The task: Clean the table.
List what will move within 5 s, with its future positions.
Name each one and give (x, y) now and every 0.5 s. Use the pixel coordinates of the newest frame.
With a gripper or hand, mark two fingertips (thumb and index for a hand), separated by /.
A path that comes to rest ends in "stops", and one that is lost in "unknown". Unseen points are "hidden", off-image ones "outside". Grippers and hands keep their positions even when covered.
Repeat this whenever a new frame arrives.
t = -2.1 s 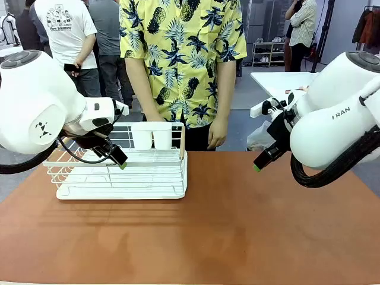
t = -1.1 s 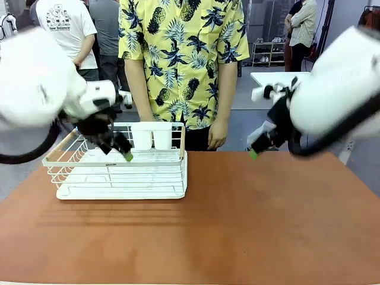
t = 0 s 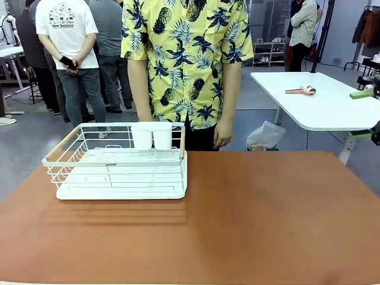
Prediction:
pink lint roller: (303, 91) (303, 91) (303, 91) (303, 90) (278, 94) (216, 92) (157, 81) (143, 88) (127, 97) (104, 105) (85, 111)
hand on the left: (153, 135)/(149, 142) (152, 135)/(148, 142) (191, 144)/(188, 150) (216, 137)/(210, 142) (208, 131)/(203, 137) (191, 92)/(188, 105) (160, 71)/(156, 85) (143, 77)/(144, 93) (124, 85)/(129, 102) (102, 96)/(105, 110) (84, 104)/(87, 116)
hand on the right: (215, 142)/(214, 148) (232, 134)/(231, 142) (284, 91)/(290, 93) (287, 91)/(296, 91) (266, 96)/(272, 105) (218, 92)/(221, 101) (163, 80)/(165, 87) (149, 78)/(148, 93) (169, 93)/(168, 109) (208, 118)/(206, 128) (237, 138)/(236, 145)
robot's right gripper: (351, 133)/(352, 98) (353, 146)/(356, 112) outside outside stops

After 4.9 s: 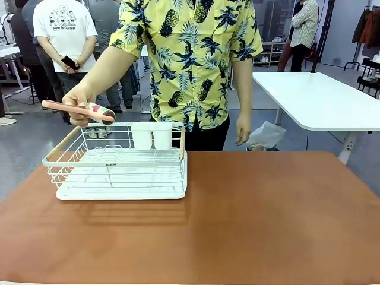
pink lint roller: (85, 111) (84, 111) (83, 111) (82, 110) (76, 109) (78, 110) stops
hand on the left: (84, 105)/(87, 116) (83, 104)/(86, 116) (82, 104)/(85, 116) (81, 103)/(85, 116) (77, 102)/(81, 115) (78, 103)/(83, 116) (78, 105)/(83, 117) (78, 104)/(83, 117) (78, 105)/(78, 121) (69, 114)/(62, 123) (78, 135)/(68, 147)
hand on the right: (239, 137)/(237, 144) (231, 140)/(230, 146) (224, 142)/(223, 148) (216, 145)/(216, 150) (217, 145)/(217, 150) (218, 144)/(218, 150) (218, 144)/(218, 150) (218, 144)/(218, 150) (220, 142)/(220, 148) (220, 141)/(220, 147) (196, 134)/(199, 145)
robot's left gripper: outside outside outside (24, 81)/(17, 116) (45, 79)/(39, 113) (61, 88)/(52, 121) (66, 95)/(59, 117) (66, 104)/(65, 110) stops

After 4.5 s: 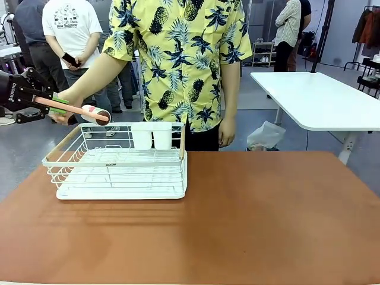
pink lint roller: (80, 112) (80, 112) (80, 112) (80, 112) (80, 112) (80, 113) (69, 109) (85, 139) (88, 141) (93, 146) (100, 155)
white wire dish rack: (119, 163) (119, 163) (122, 159) (143, 141) (164, 123) (181, 118) (169, 109) (174, 105) (186, 104) (189, 104) (191, 105)
hand on the left: (69, 114)/(62, 123) (78, 135)/(68, 147) (87, 135)/(78, 152) (105, 121)/(97, 137) (124, 106)/(116, 122) (141, 102)/(131, 114) (132, 97)/(121, 109) (134, 94)/(126, 107) (148, 92)/(140, 105) (151, 91)/(144, 105) (150, 92)/(144, 105)
hand on the right: (220, 141)/(220, 147) (196, 134)/(199, 145) (188, 141)/(192, 162) (202, 127)/(208, 146) (216, 113)/(224, 130) (227, 108)/(235, 118) (212, 98)/(218, 107) (213, 92)/(220, 102) (226, 93)/(232, 103) (230, 95)/(236, 105) (230, 96)/(236, 105)
robot's left gripper: (67, 104)/(65, 111) (67, 104)/(65, 111) (67, 104)/(65, 111) (67, 104)/(65, 111) (67, 104)/(65, 111) (67, 104)/(65, 111) (58, 99)/(54, 104) (77, 126)/(73, 129) (80, 130)/(76, 133) (86, 135)/(82, 138) (94, 149)/(90, 152)

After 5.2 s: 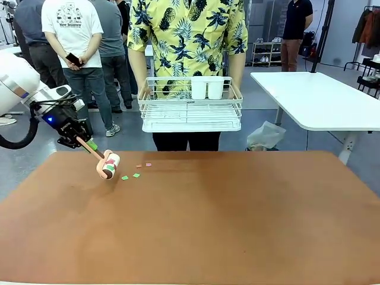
pink lint roller: (103, 159) (108, 161) (112, 163) (137, 163) (158, 164) (159, 144) (131, 128) (93, 133) (96, 139) (109, 145) (118, 149)
robot's left gripper: (95, 149)/(92, 152) (100, 153)/(96, 155) (104, 153)/(100, 156) (134, 153)/(130, 155) (159, 154)/(154, 156) (154, 137)/(150, 139) (126, 111)/(121, 114) (88, 119)/(83, 120) (85, 130)/(80, 132) (105, 132)/(101, 134) (114, 139)/(110, 141)

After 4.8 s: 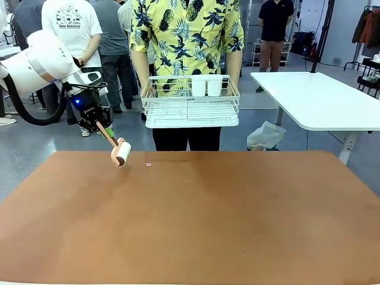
pink lint roller: (117, 148) (121, 151) (125, 155) (130, 157) (167, 159) (169, 159) (141, 144) (113, 129) (106, 130) (108, 136) (114, 143)
robot's left gripper: (112, 137)/(108, 138) (118, 143)/(113, 144) (119, 146)/(114, 148) (126, 146)/(122, 148) (162, 148)/(157, 149) (166, 148)/(161, 149) (159, 134)/(154, 136) (111, 117)/(106, 118) (100, 118)/(95, 119) (105, 126)/(100, 128) (116, 137)/(111, 138)

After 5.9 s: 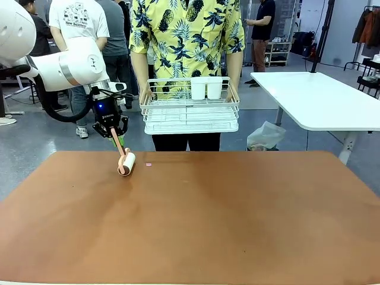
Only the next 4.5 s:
pink lint roller: (124, 156) (135, 156) (146, 156) (157, 157) (166, 157) (156, 145) (107, 100) (57, 109) (28, 116) (29, 117)
white wire dish rack: (190, 106) (190, 106) (190, 107) (190, 107) (190, 107) (189, 108) (188, 109) (184, 109) (180, 110) (175, 111)
green paper scrap: hidden hidden hidden hidden (170, 162) (160, 150) (112, 106) (64, 115) (35, 121) (36, 123)
pink paper scrap: (148, 164) (155, 162) (161, 160) (167, 158) (172, 157) (162, 145) (115, 100) (70, 107) (43, 113) (44, 114)
hand on the left: (154, 96)/(145, 107) (154, 96)/(145, 108) (153, 96)/(145, 108) (153, 96)/(145, 108) (153, 96)/(145, 108) (152, 97)/(144, 109) (149, 98)/(141, 110) (145, 98)/(137, 111) (141, 99)/(132, 112) (135, 100)/(126, 113)
hand on the right: (227, 100)/(235, 108) (227, 100)/(235, 108) (227, 101)/(235, 109) (226, 101)/(235, 109) (226, 102)/(234, 109) (226, 103)/(233, 111) (225, 103)/(232, 111) (223, 103)/(230, 111) (220, 103)/(227, 111) (216, 102)/(223, 111)
robot's left gripper: (122, 145)/(117, 146) (136, 146)/(131, 147) (161, 147)/(157, 149) (161, 147)/(157, 149) (161, 147)/(157, 149) (162, 141)/(157, 143) (85, 71)/(79, 73) (11, 80)/(4, 81) (22, 99)/(14, 100) (22, 100)/(15, 100)

